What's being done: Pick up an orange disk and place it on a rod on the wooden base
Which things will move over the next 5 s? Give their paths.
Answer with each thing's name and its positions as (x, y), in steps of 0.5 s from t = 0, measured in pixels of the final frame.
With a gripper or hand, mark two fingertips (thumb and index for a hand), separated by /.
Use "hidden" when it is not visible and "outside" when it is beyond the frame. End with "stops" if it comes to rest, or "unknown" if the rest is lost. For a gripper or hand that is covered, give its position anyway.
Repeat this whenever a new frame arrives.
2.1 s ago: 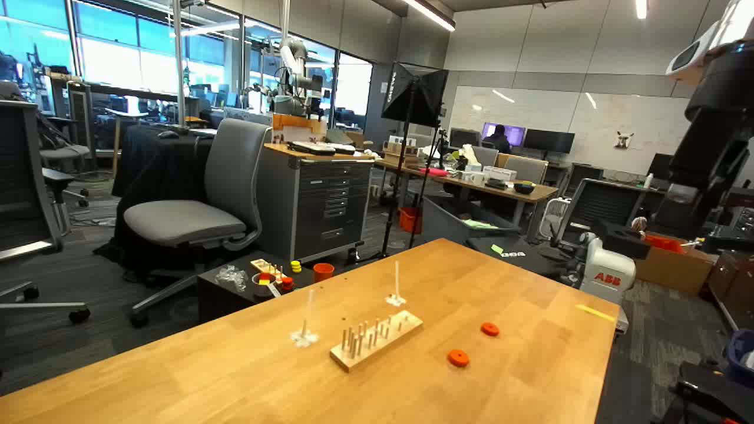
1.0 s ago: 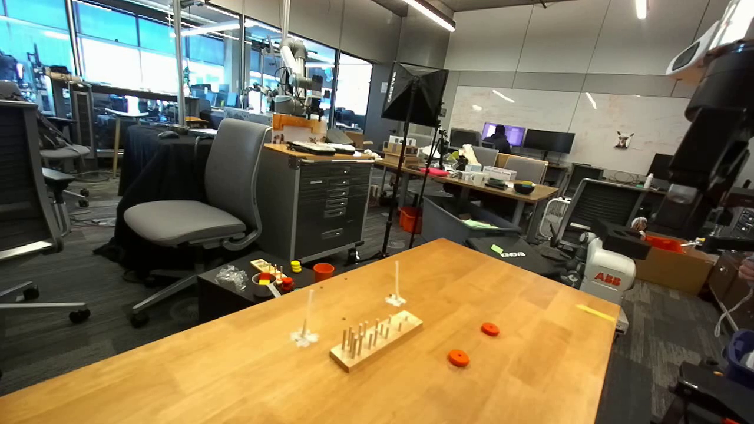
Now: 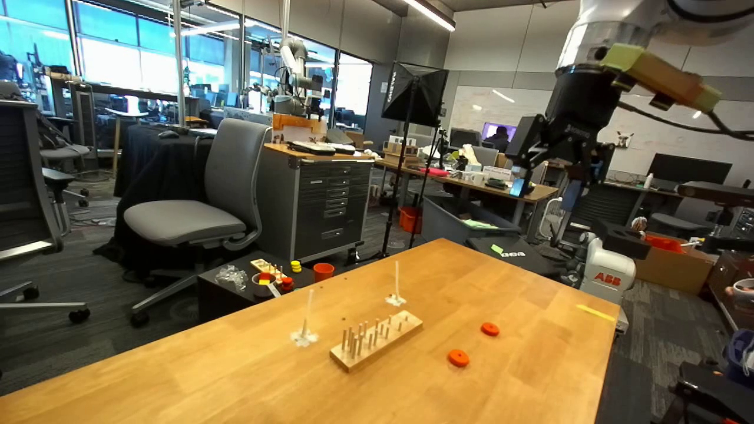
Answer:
human hand: (736, 289)/(727, 290) outside (741, 260)/(730, 264) (735, 277)/(719, 281) (729, 294)/(708, 297) (728, 294)/(706, 295) (738, 269)/(722, 269) (746, 256)/(736, 264) (749, 254)/(742, 269) outside (749, 224)/(741, 230)
gripper: (564, 210)/(518, 198) (570, 229)/(526, 228) (573, 204)/(537, 214) (575, 195)/(540, 207) (550, 201)/(513, 216) (513, 230)/(480, 247) (511, 234)/(484, 253) (503, 260)/(474, 280) (483, 285)/(450, 299) (477, 301)/(443, 314) (472, 312)/(438, 326)

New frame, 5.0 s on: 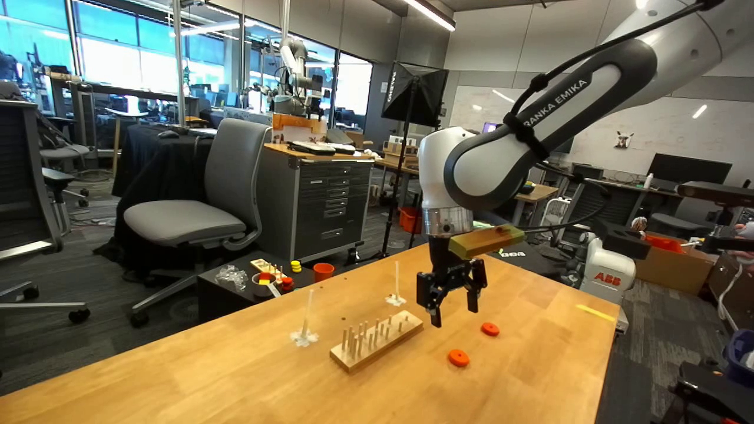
human hand: (749, 224)/(741, 230) outside (750, 239)/(741, 239) (752, 254)/(748, 263) outside outside outside outside outside outside outside
gripper: (472, 312)/(438, 326) (472, 329)/(439, 345) (474, 337)/(441, 353) (475, 345)/(443, 363) (470, 351)/(450, 361) (483, 347)/(452, 364) (479, 350)/(449, 362) (481, 354)/(453, 365) (480, 355)/(454, 366) (475, 353)/(449, 368) (464, 355)/(443, 365)

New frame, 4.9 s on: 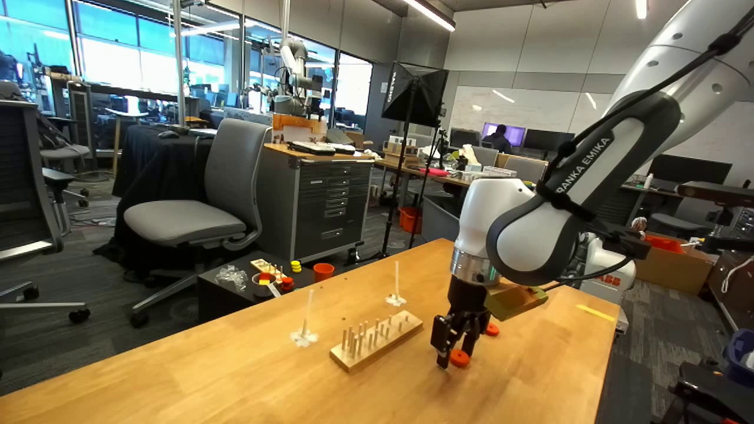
orange disk: (459, 358) (456, 359) (457, 352) (442, 334) (427, 316) (413, 304) (405, 317) (400, 320) stops
human hand: outside outside (742, 216)/(729, 211) (733, 232)/(717, 227) (723, 248)/(706, 244) (716, 261)/(697, 257) (722, 262)/(702, 260) (725, 264)/(704, 262) (728, 268)/(707, 264) (733, 269)/(712, 265) (740, 264)/(721, 259)
gripper: (465, 355)/(442, 366) (460, 356)/(447, 362) (461, 350)/(447, 355) (442, 326)/(426, 330) (427, 300)/(409, 302) (421, 304)/(404, 306) (413, 320)/(396, 322) (408, 320)/(391, 322) stops

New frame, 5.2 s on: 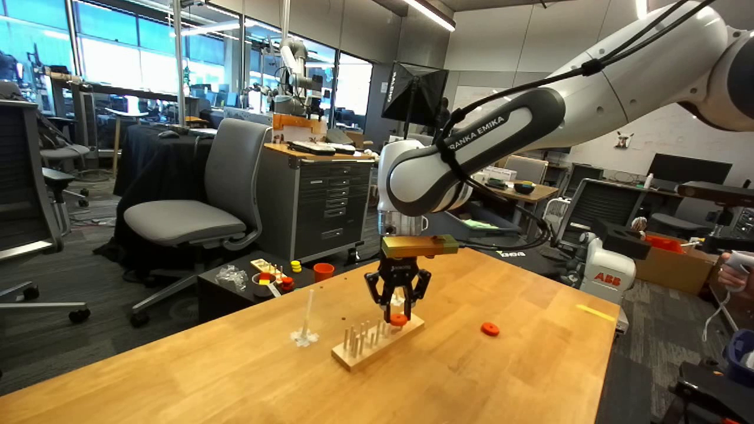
orange disk: (398, 319) (399, 319) (401, 320) (409, 323) (420, 329) (430, 334) (441, 340) (452, 346) (464, 342) stops
wooden base with rods: (377, 338) (379, 338) (381, 339) (389, 342) (399, 347) (409, 349) (416, 352) (423, 354) stops
human hand: (742, 263)/(725, 257) (748, 259)/(733, 253) outside outside outside outside outside (750, 216)/(742, 212) (747, 212)/(736, 216) (746, 220)/(735, 217) (745, 225)/(733, 224)
gripper: (407, 319)/(389, 321) (408, 318)/(391, 321) (410, 319)/(393, 322) (418, 322)/(400, 325) (429, 327)/(411, 330) (439, 332)/(421, 336) (447, 337)/(429, 341) (459, 344)/(441, 349) (471, 339)/(453, 343) stops

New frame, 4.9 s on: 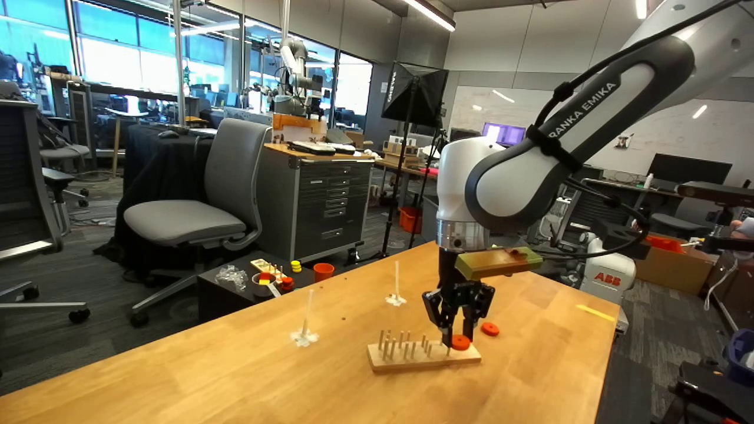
orange disk: (459, 343) (456, 343) (452, 344) (450, 344) (451, 344) (452, 344) (454, 344) (456, 348) (458, 351) (461, 356) (464, 363)
wooden base with rods: (423, 355) (423, 355) (423, 355) (423, 355) (424, 355) (425, 355) (428, 355) (431, 356) (433, 358) (436, 360) (438, 363)
gripper: (466, 340)/(448, 345) (460, 342)/(442, 346) (457, 342)/(440, 346) (458, 342)/(440, 346) (458, 342)/(440, 346) (459, 341)/(442, 345) (462, 342)/(444, 346) (462, 342)/(444, 346) (463, 343)/(445, 348) (471, 354)/(454, 360) (479, 355)/(453, 363)

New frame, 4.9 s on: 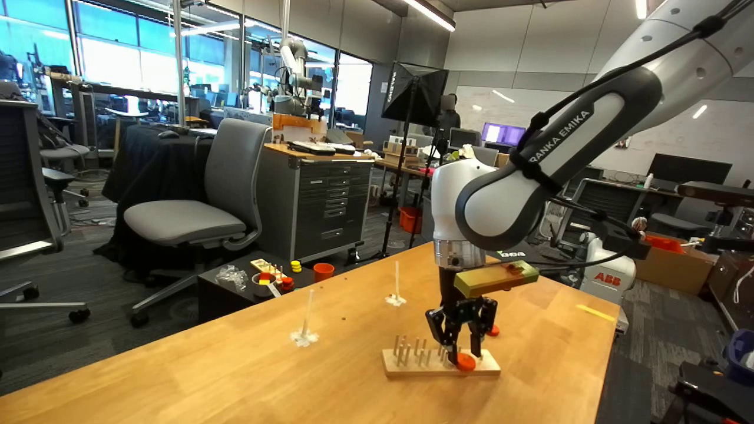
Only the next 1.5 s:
gripper: (475, 355)/(455, 362) (488, 341)/(451, 353) (489, 319)/(450, 328) (486, 304)/(447, 309)

